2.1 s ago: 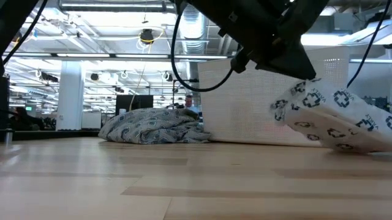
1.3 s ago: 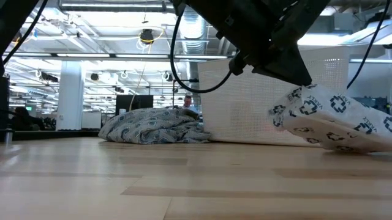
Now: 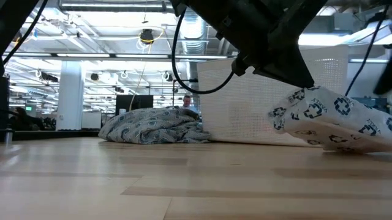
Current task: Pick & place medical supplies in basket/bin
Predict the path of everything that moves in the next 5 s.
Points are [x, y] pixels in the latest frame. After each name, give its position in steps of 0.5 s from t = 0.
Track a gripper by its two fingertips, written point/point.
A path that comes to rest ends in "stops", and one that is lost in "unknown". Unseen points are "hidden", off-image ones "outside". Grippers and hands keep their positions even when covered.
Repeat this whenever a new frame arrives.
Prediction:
white printed plastic medical pack: [340, 121] [341, 120] [345, 115] [344, 115] [341, 115] stops
robot's left gripper: [310, 84]/[310, 84] [314, 81]/[314, 81] [332, 69]/[332, 69] [342, 61]/[342, 61] [345, 59]/[345, 59] [346, 59]/[346, 59] [347, 57]/[347, 57] [347, 57]/[347, 57] [346, 57]/[346, 57] [351, 55]/[351, 55] [353, 54]/[353, 54]
robot's right gripper: outside/[377, 87] [371, 119]/[361, 81] [346, 120]/[347, 86] [343, 136]/[342, 100] [328, 151]/[331, 119] [332, 154]/[329, 120] [328, 153]/[326, 119] [323, 152]/[323, 119] [316, 146]/[317, 117] [321, 135]/[320, 119] [333, 136]/[330, 119]

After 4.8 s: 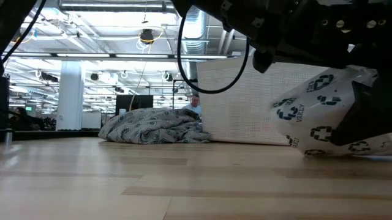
white printed plastic medical pack: [341, 113] [339, 112] [340, 109] [363, 95] [295, 39] [244, 0] hidden hidden hidden hidden hidden
robot's left gripper: [353, 55]/[353, 55] [340, 66]/[341, 64] [286, 113]/[289, 111] [254, 57]/[254, 56] outside [166, 17]/[166, 17] outside outside outside outside outside
robot's right gripper: [325, 136]/[323, 120] [331, 137]/[328, 120] [344, 130]/[336, 113] outside/[381, 101] [287, 33]/[286, 25] outside outside [254, 46]/[261, 43] [274, 93]/[279, 87] [266, 93]/[272, 86] [263, 84]/[267, 77]

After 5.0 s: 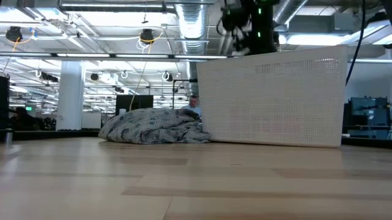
robot's left gripper: outside outside [84, 5]/[84, 5] outside outside outside outside [90, 10]/[90, 10] [91, 16]/[90, 16] [97, 39]/[97, 38] [97, 46]/[97, 46]
robot's right gripper: [263, 84]/[267, 77] outside outside outside outside outside/[333, 6] [359, 0]/[330, 18] outside outside outside/[379, 3] outside/[378, 6]

